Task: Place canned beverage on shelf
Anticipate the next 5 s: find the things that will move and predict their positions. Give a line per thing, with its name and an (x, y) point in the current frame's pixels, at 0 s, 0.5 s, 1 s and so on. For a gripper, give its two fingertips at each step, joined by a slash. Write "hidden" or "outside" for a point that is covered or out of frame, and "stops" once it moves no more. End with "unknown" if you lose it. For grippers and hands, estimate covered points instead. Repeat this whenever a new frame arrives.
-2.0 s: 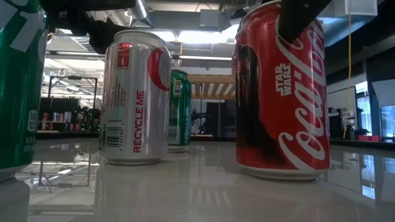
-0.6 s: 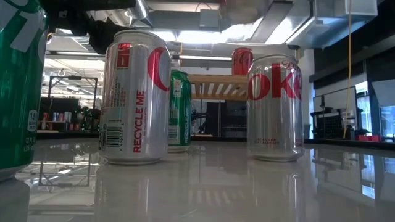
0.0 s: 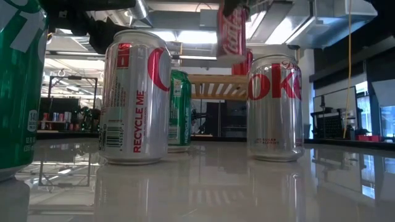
red Coca-Cola can: (232, 32) (226, 43) (219, 53) (212, 62) stops
robot's right gripper: (228, 17)/(229, 31) (222, 34)/(225, 43) (217, 39)/(220, 48) (207, 53)/(210, 60) stops

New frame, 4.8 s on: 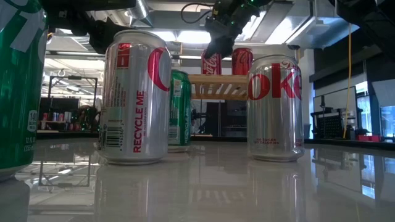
robot's left gripper: (144, 34)/(136, 4) (144, 34)/(136, 4) (144, 34)/(136, 4) (144, 34)/(136, 4) (144, 34)/(136, 4) (145, 22)/outside outside outside outside outside (188, 3)/outside
robot's right gripper: (207, 56)/(211, 62) (207, 56)/(211, 62) (207, 55)/(212, 63) (208, 48)/(212, 55) (215, 28)/(219, 36) outside/(237, 9) outside outside outside outside/(266, 6) outside/(252, 19)

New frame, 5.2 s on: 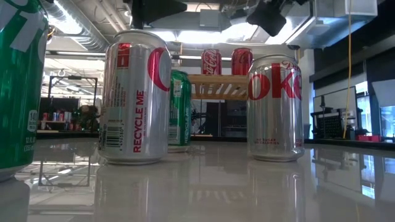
silver Diet Coke can: (275, 108) (275, 108) (276, 108) (276, 108) (276, 107) (278, 73) (262, 15) (243, 21) (227, 39) (219, 52) (217, 54)
robot's left gripper: (188, 6)/outside (188, 7)/outside (188, 7)/outside (187, 8)/outside (187, 8)/outside (187, 8)/outside (187, 8)/outside (187, 8)/outside (187, 8)/outside (187, 10)/outside (187, 14)/outside
robot's right gripper: outside/(252, 20) (289, 8)/(260, 42) (285, 61)/(259, 78) (286, 89)/(261, 98) (281, 87)/(262, 96) (283, 54)/(260, 67) outside/(250, 14) (246, 4)/(234, 15) (230, 25)/(222, 32) (222, 45)/(216, 49) (221, 48)/(214, 52)

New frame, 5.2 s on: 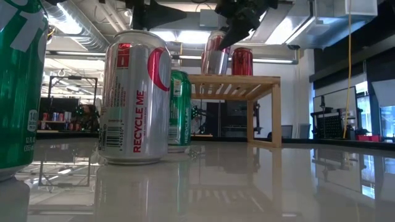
robot's left gripper: (187, 14)/outside (187, 14)/outside (187, 14)/outside (187, 14)/outside (187, 14)/outside (189, 12)/outside outside (169, 1)/outside (152, 14)/outside (150, 55)/(152, 12) (143, 71)/(141, 30)
robot's right gripper: (221, 49)/(214, 53) (219, 49)/(213, 53) (221, 52)/(214, 56) (222, 57)/(216, 58) (224, 53)/(219, 53) (230, 33)/(224, 35) (257, 9)/(246, 16) outside outside/(262, 16) outside/(258, 26) outside/(254, 20)

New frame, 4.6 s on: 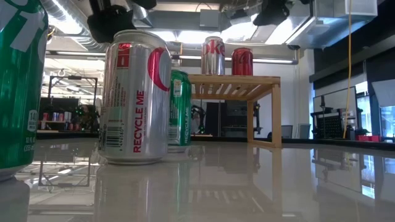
silver Diet Coke can: (136, 97) (134, 97) (133, 97) (133, 97) (134, 96) (135, 95) (153, 97) (185, 89) (207, 68) (204, 55) (224, 30)
robot's left gripper: (150, 55)/(152, 10) (143, 72)/(140, 32) (143, 74)/(141, 38) (143, 75)/(135, 42) (144, 71)/(132, 48) (145, 70)/(131, 48) (165, 68)/(150, 54) (187, 67)/(181, 50) (203, 49)/(199, 22) (200, 36)/(174, 3) outside
robot's right gripper: outside/(256, 24) outside/(254, 20) outside/(254, 19) outside/(254, 19) outside/(254, 19) outside/(254, 19) outside/(247, 18) outside/(249, 14) outside/(249, 21) outside/(247, 35) outside/(231, 38)

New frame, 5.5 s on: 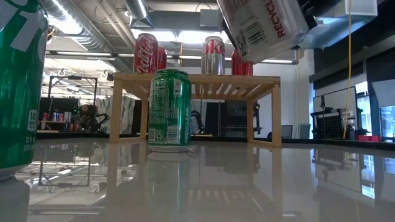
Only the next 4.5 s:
silver Diet Coke can: (256, 0) (243, 12) (215, 74) (222, 81) (222, 81) (223, 83) (221, 83) (214, 92) stops
robot's left gripper: outside outside (226, 42)/(200, 4) (228, 49)/(204, 14) (228, 49)/(205, 15) (228, 51)/(208, 18) (229, 51)/(207, 17) (231, 50)/(209, 13) (241, 33)/outside (241, 33)/outside
robot's right gripper: outside/(236, 7) outside/(235, 17) outside/(234, 24) stops

